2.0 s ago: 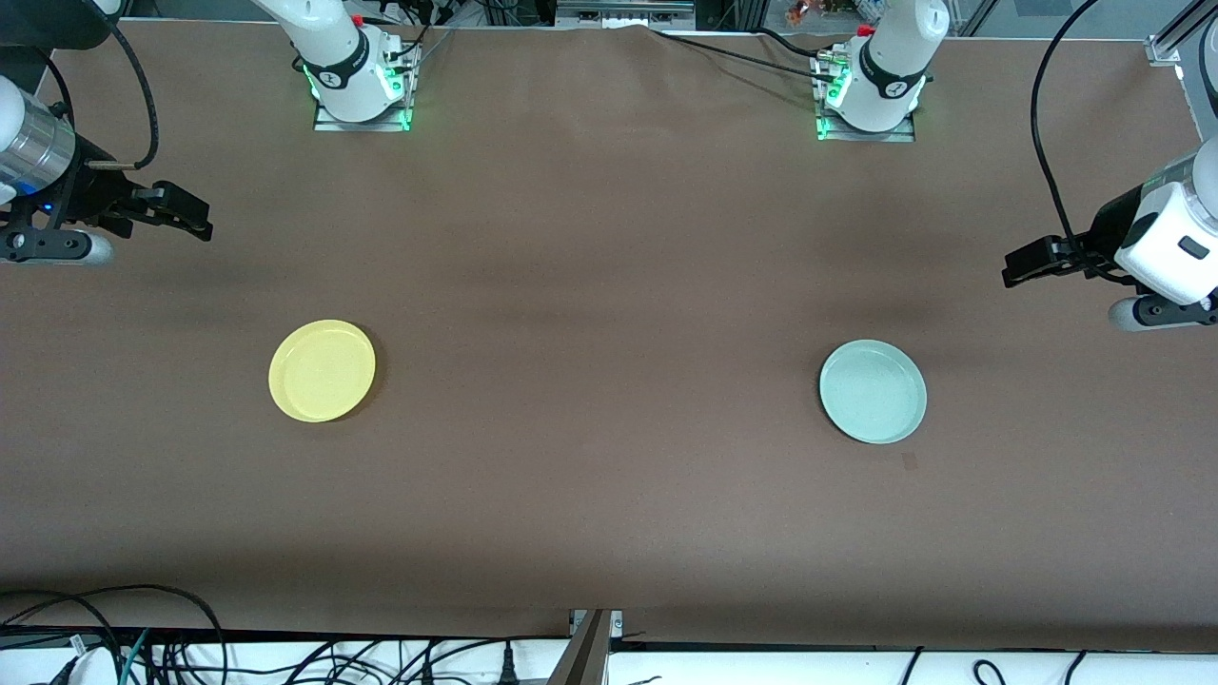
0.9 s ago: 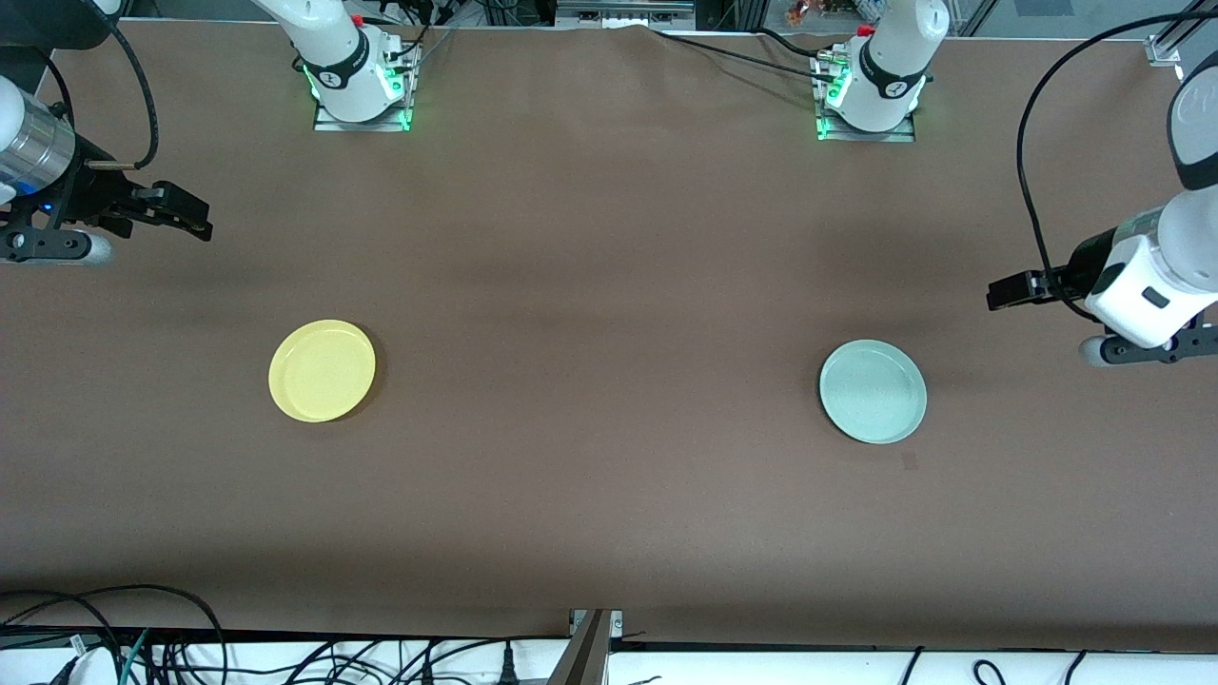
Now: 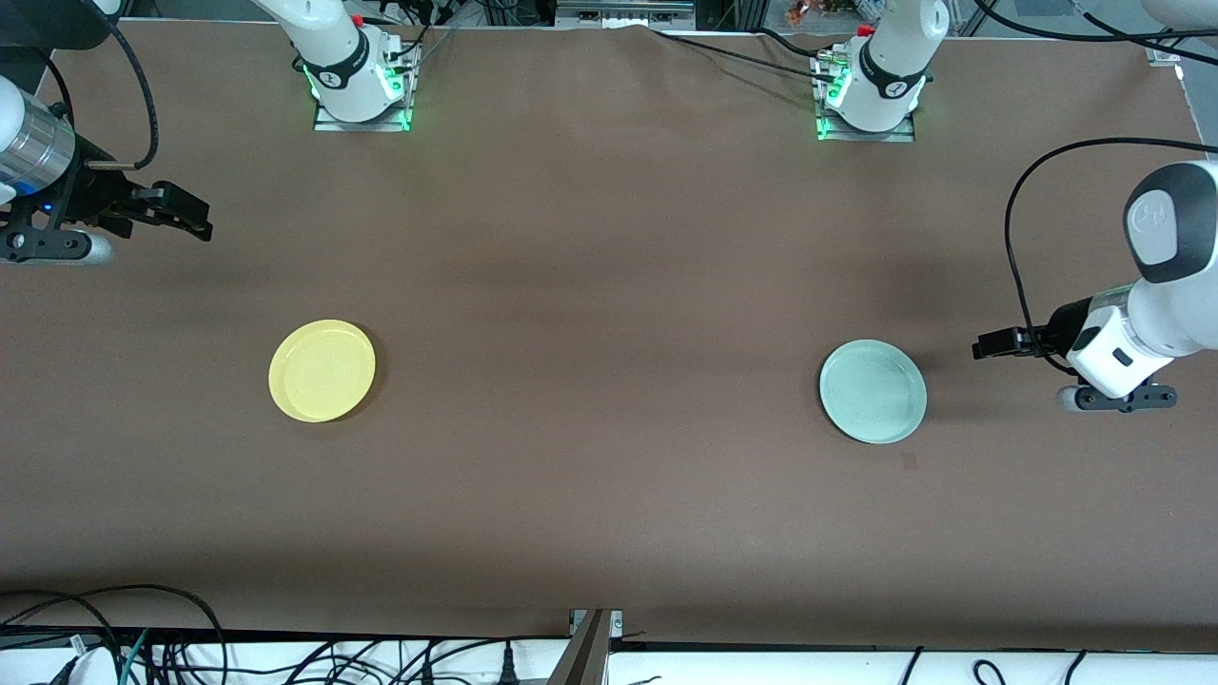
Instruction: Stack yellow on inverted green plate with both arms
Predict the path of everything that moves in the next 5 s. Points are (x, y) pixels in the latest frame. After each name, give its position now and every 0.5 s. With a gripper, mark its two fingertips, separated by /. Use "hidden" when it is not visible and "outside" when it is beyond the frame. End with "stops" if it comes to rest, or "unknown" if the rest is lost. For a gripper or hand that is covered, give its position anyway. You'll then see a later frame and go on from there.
pale green plate: (874, 392) (874, 392) (874, 392) (874, 392) (873, 392) (868, 387) (862, 398) (850, 429) (796, 454) (744, 453) (698, 455)
robot's left gripper: (975, 351)/(1031, 351) (939, 355)/(987, 355) (913, 367)/(954, 368) (902, 377)/(936, 378) (905, 380)/(924, 381) (909, 381)/(914, 381) (917, 396)/(918, 396) (912, 448)/(914, 448) (844, 468)/(845, 469) (770, 463)/(771, 464) (719, 459)/(720, 459)

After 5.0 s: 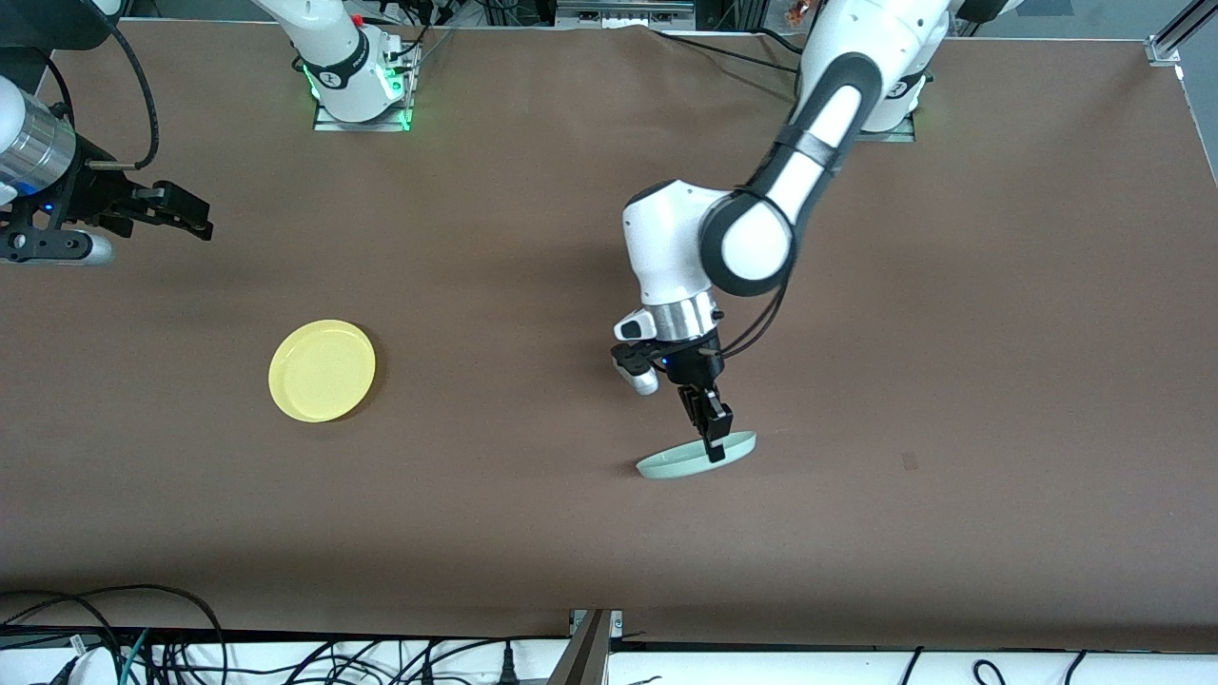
pale green plate: (697, 455) (680, 430) (675, 414) (671, 399) (667, 386) (660, 383) (654, 380) stops
robot's left gripper: (718, 458)/(719, 459) (696, 425)/(697, 426) (689, 402)/(690, 402) (680, 374)/(680, 374) (653, 344)/(663, 345) (609, 317)/(643, 322) (599, 319)/(648, 322) (714, 370)/(779, 361) (930, 367)/(996, 347) (1029, 310)/(1099, 300) (1040, 269)/(1112, 263)
robot's right gripper: (132, 230)/(205, 233) (133, 230)/(206, 233) (133, 230)/(206, 233) (133, 229)/(206, 232) (134, 229)/(207, 232) (132, 229)/(206, 232) (123, 229)/(195, 233) (122, 229)/(195, 234) (136, 276)/(205, 283) (199, 352)/(254, 360) (238, 372)/(273, 377)

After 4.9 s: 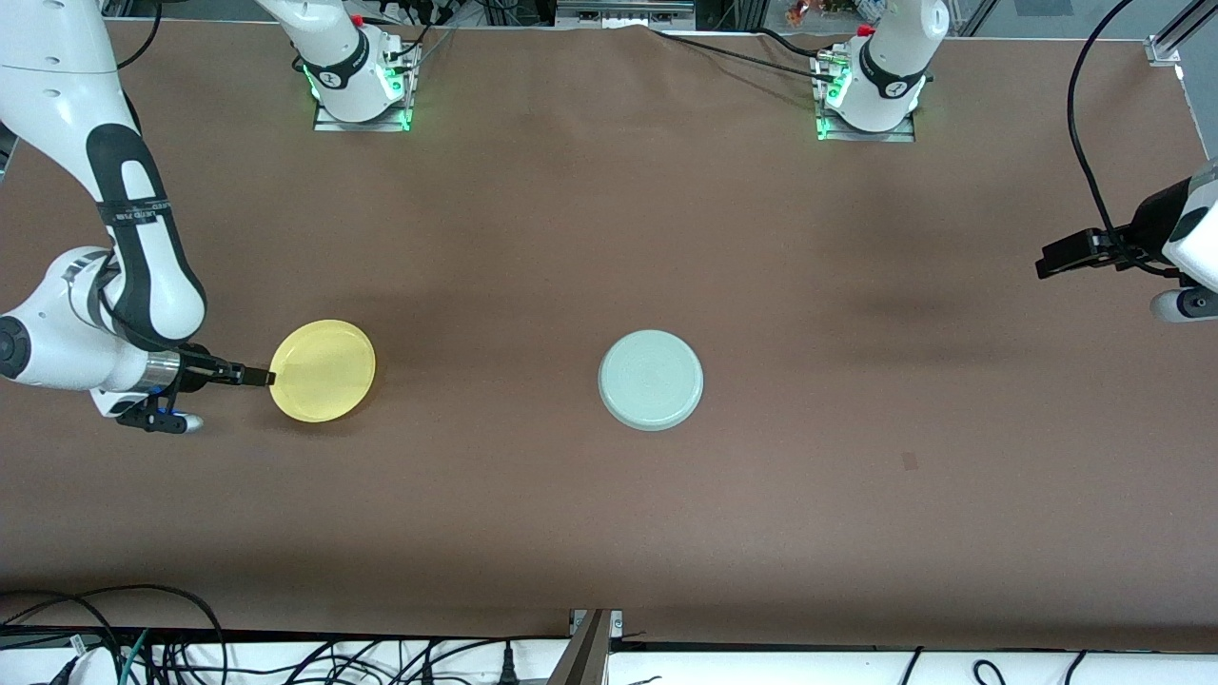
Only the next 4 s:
yellow plate: (322, 371) (322, 371) (336, 378) (410, 385) (580, 386) (649, 379) stops
robot's right gripper: (234, 371)/(270, 377) (266, 369)/(281, 372) (285, 367)/(286, 367) (345, 371)/(346, 372) (529, 365)/(530, 365) (600, 354)/(601, 354) (602, 349)/(608, 350) (512, 363)/(554, 377) (319, 344)/(381, 354)

